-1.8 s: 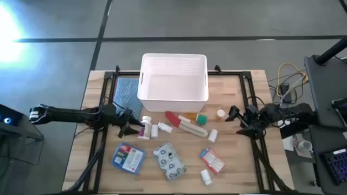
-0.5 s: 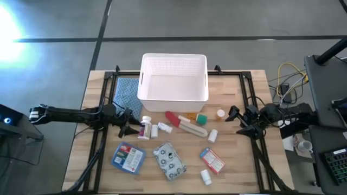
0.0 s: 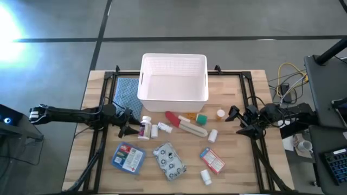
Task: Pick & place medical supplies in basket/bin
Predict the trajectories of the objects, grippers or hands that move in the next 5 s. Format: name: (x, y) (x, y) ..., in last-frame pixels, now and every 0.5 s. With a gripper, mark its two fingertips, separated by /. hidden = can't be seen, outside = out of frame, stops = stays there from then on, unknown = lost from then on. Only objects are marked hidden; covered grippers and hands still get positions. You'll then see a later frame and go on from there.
robot's right gripper: (236, 132)/(225, 121) (236, 132)/(225, 121) (231, 119)/(222, 117) (228, 113)/(221, 112) (220, 110)/(216, 112) (211, 121)/(212, 122) (219, 120)/(229, 116) (218, 118)/(229, 112) (217, 119)/(225, 111) (218, 118)/(223, 112) (220, 120)/(224, 116)

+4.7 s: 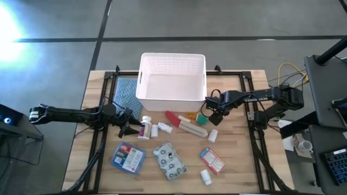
small orange pill bottle with white cap: hidden hidden hidden (185, 89) (176, 87) stops
robot's left gripper: (141, 126)/(140, 133) (141, 126)/(140, 133) (141, 126)/(140, 133) (141, 126)/(140, 133) (141, 126)/(140, 133) (141, 126)/(143, 126) (141, 118)/(145, 117) (135, 122)/(144, 126) (137, 126)/(147, 131) (139, 128)/(148, 132) (141, 128)/(150, 132)
robot's right gripper: (218, 117)/(223, 112) (218, 126)/(222, 122) (198, 93)/(201, 90) (185, 81)/(192, 75) (182, 84)/(189, 73) (189, 99)/(195, 87) (188, 100)/(195, 88) (189, 96)/(196, 84) (189, 95)/(196, 82) (190, 92)/(197, 80) (189, 92)/(197, 80)

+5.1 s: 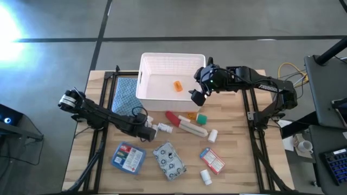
large white bottle with purple label: (145, 128) (146, 126) (147, 125) (150, 88) (156, 76) (166, 88) (173, 99) stops
small plain white bottle: (213, 136) (213, 136) (213, 136) (213, 136) (213, 136) (213, 136) (213, 136) hidden hidden (195, 105) (188, 98)
robot's left gripper: (140, 129)/(150, 132) (140, 130)/(148, 133) (144, 127)/(151, 131) (148, 86)/(156, 91) (148, 74)/(159, 80) (155, 97)/(164, 106) (151, 113)/(161, 120) (151, 113)/(161, 121) (151, 113)/(161, 121) (151, 113)/(161, 121) (155, 118)/(163, 126)
robot's right gripper: (189, 92)/(197, 80) (189, 92)/(197, 80) (189, 91)/(196, 79) (189, 91)/(196, 79) (196, 98)/(203, 86) (214, 118)/(223, 108) (211, 139)/(222, 135) (207, 136)/(218, 136) (212, 136)/(219, 135) (198, 138)/(201, 135) (187, 74)/(192, 70)

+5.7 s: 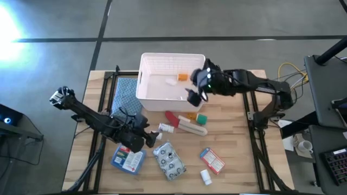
small plain white bottle: (156, 135) (156, 135) (156, 135) (156, 135) (156, 134) (156, 133) (155, 119) (154, 101) (152, 84) (152, 80) (152, 79)
robot's left gripper: (150, 125)/(159, 133) (155, 133)/(157, 146) (155, 127)/(156, 139) (156, 130)/(155, 142) (157, 134)/(157, 141) (150, 136)/(151, 143) (157, 83)/(159, 90) (153, 68)/(159, 76) (159, 88)/(163, 100) (160, 121)/(161, 133) (164, 123)/(165, 134)
robot's right gripper: (186, 90)/(194, 77) (196, 107)/(203, 93) (196, 110)/(203, 97) (196, 110)/(203, 97) (196, 110)/(203, 97) (196, 108)/(203, 95) (196, 108)/(203, 95) (201, 110)/(209, 97) (196, 110)/(204, 97) (192, 109)/(200, 96) (192, 111)/(200, 99)

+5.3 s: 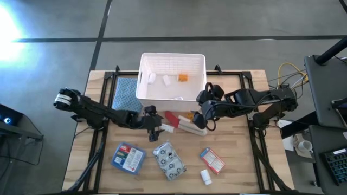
white bottle with blue printed label: (166, 128) (166, 128) (166, 128) (158, 133) (149, 138) (140, 116) (143, 91) (157, 79) (169, 91) stops
robot's left gripper: (164, 118)/(165, 129) (166, 120)/(167, 130) (165, 125)/(166, 135) (162, 128)/(163, 133) (146, 139)/(149, 143) (138, 118)/(141, 121) (144, 90)/(147, 92) (156, 79)/(160, 83) (154, 77)/(159, 84) (143, 107)/(147, 114) (147, 128)/(150, 134)
robot's right gripper: (192, 111)/(200, 99) (192, 111)/(200, 99) (192, 111)/(200, 99) (192, 111)/(201, 99) (183, 108)/(191, 96) (180, 107)/(188, 95) (182, 107)/(190, 94) (188, 107)/(197, 95) (196, 110)/(204, 97) (209, 145)/(217, 134) (209, 171)/(217, 162)

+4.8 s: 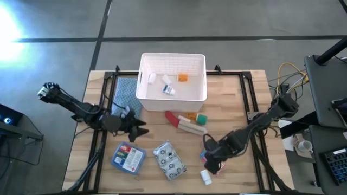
small plain white bottle: (206, 177) (206, 177) hidden hidden (195, 119) (188, 100) (179, 83) (174, 80) (170, 77) stops
robot's left gripper: (147, 124)/(150, 130) (148, 130)/(151, 137) (146, 136)/(147, 144) (143, 137)/(145, 145) (143, 136)/(146, 144) (144, 135)/(146, 142) (145, 135)/(148, 142) stops
robot's right gripper: (210, 167)/(218, 157) (204, 178)/(213, 170) (200, 183)/(210, 174) (202, 177)/(209, 172) (192, 152)/(196, 148) (187, 75)/(192, 73) (180, 80)/(187, 76) (192, 122)/(198, 113) (199, 140)/(204, 129) (195, 138)/(198, 127) (195, 137)/(198, 127)

